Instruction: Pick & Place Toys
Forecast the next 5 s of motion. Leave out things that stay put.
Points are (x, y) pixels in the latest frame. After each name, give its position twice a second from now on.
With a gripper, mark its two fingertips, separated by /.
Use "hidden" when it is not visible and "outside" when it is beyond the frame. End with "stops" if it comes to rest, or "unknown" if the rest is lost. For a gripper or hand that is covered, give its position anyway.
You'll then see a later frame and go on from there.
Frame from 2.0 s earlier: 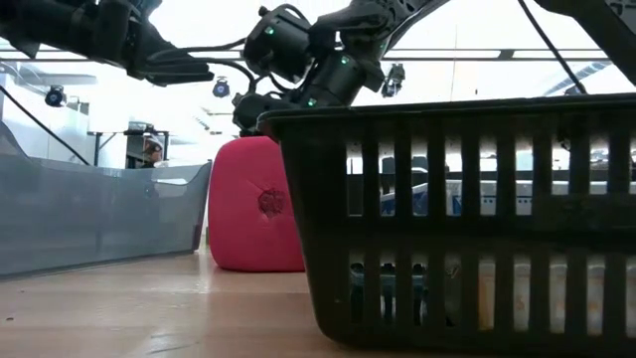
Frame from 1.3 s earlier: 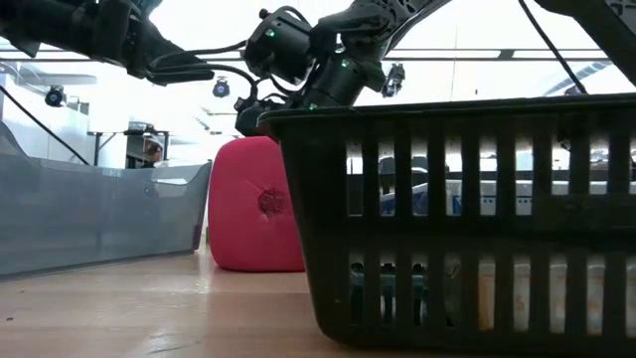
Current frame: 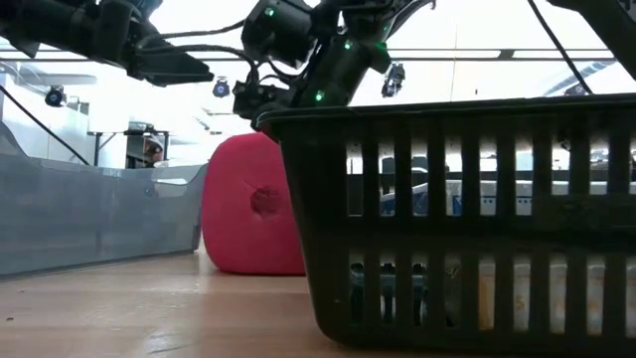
pink toy block: hidden hidden hidden hidden hidden hidden hidden (267, 89) (377, 75) hidden (444, 172)
robot's right gripper: (261, 212)/(261, 212) (270, 203)/(270, 203) (271, 201)/(272, 201) (269, 203)/(277, 204) (268, 224)/(277, 223) (277, 212)/(277, 212) (250, 143)/(250, 143) (279, 72)/(279, 72) (400, 89)/(400, 89) (447, 153)/(447, 153) (452, 184)/(452, 184)

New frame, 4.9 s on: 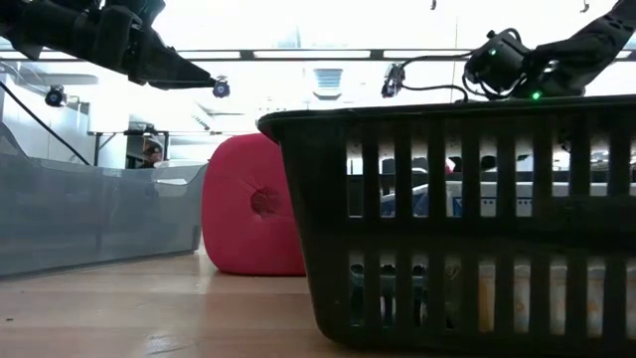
robot's left gripper: (216, 83)/(210, 78) (215, 83)/(210, 78) (215, 84)/(209, 80) (220, 133)/(217, 129) (231, 172)/(241, 169) (234, 188)/(250, 188) (218, 200)/(236, 200) (221, 203)/(240, 201) (215, 219)/(234, 218) (215, 218)/(234, 217) (204, 220)/(221, 220)
robot's right gripper: (452, 180)/(452, 180) (446, 181)/(447, 181) (422, 162)/(436, 163) (378, 75)/(384, 92) (360, 65)/(365, 84) (362, 61)/(366, 81) (362, 58)/(366, 79) stops

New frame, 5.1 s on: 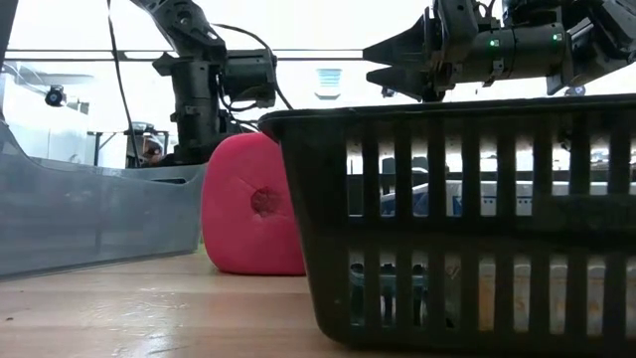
green toy block: hidden hidden hidden (258, 116) (280, 34) (285, 29) (293, 46) (300, 44) (304, 46) (311, 57) (329, 97)
robot's left gripper: (203, 220)/(221, 220) (208, 220)/(215, 220) (215, 205)/(220, 205) (263, 104)/(265, 99) (277, 21)/(276, 14) (284, 20)/(282, 13) (294, 28)/(293, 22) (303, 29)/(303, 23) (305, 27)/(304, 21) (288, 15)/outside (226, 39)/(213, 21)
robot's right gripper: (362, 56)/(365, 77) (362, 57)/(365, 78) (362, 58)/(365, 78) (347, 65)/(347, 83) (333, 32)/(332, 55) (301, 34)/(299, 59) (300, 21)/(294, 48) (294, 25)/(288, 52) (291, 40)/(289, 50) (295, 47)/(293, 57) (324, 111)/(324, 116)

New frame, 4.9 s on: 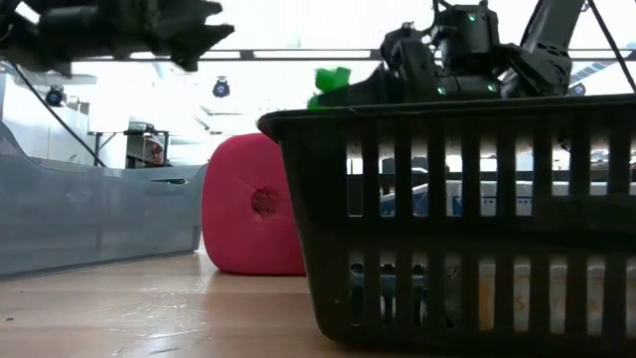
robot's left gripper: (235, 27)/(223, 7) (214, 64)/(200, 49) (215, 68)/(202, 53) (215, 71)/(203, 57) (215, 73)/(204, 59) (218, 87)/(208, 73) (204, 126)/(209, 116) (170, 164)/(182, 157) (158, 206)/(172, 206) (150, 224)/(163, 225) (154, 220)/(164, 225)
robot's right gripper: (316, 99)/(315, 105) (361, 143)/(367, 144) (422, 170)/(429, 168) (435, 196)/(442, 193) (420, 178)/(445, 174) (378, 120)/(398, 130) (356, 118)/(369, 131) (355, 110)/(367, 128) stops

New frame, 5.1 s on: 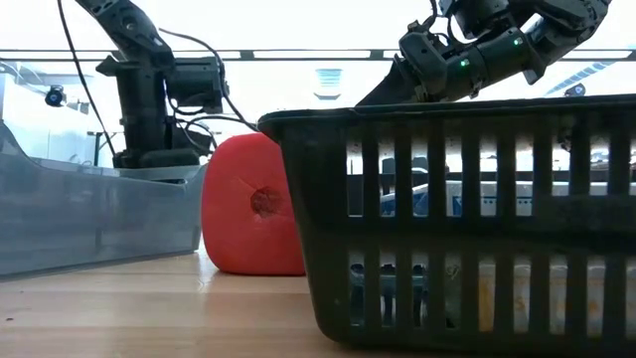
small teal toy: hidden hidden hidden hidden hidden hidden (199, 145) (207, 99) (254, 76) (314, 73) hidden
robot's left gripper: (155, 219)/(165, 224) (158, 217)/(165, 221) (161, 212)/(175, 215) (153, 225)/(170, 229) (155, 233)/(164, 236) (160, 228)/(165, 231) (206, 152)/(208, 150) (217, 85)/(212, 78) (251, 72)/(249, 64) (368, 87)/(372, 81) (429, 127)/(436, 123)
robot's right gripper: (355, 110)/(367, 129) (355, 110)/(367, 129) (355, 110)/(367, 129) (355, 110)/(367, 129) (355, 110)/(367, 129) (355, 111)/(367, 128) (327, 85)/(335, 105) (299, 65)/(303, 88) outside/(329, 7) outside outside

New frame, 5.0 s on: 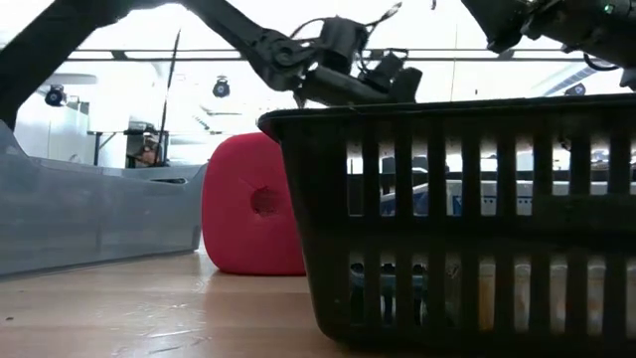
robot's left gripper: (429, 127)/(436, 123) (426, 154)/(435, 151) (415, 165)/(431, 160) (407, 159)/(432, 151) (406, 163)/(430, 157) (401, 169)/(425, 165) (394, 160)/(415, 154) (396, 152)/(417, 144) (396, 156)/(418, 148) (385, 102)/(399, 83) (276, 77)/(272, 46)
robot's right gripper: outside outside outside outside outside/(442, 3) outside/(437, 27) outside/(437, 27) outside/(437, 28) outside/(437, 27) (443, 2)/(436, 29) (423, 6)/(418, 33)

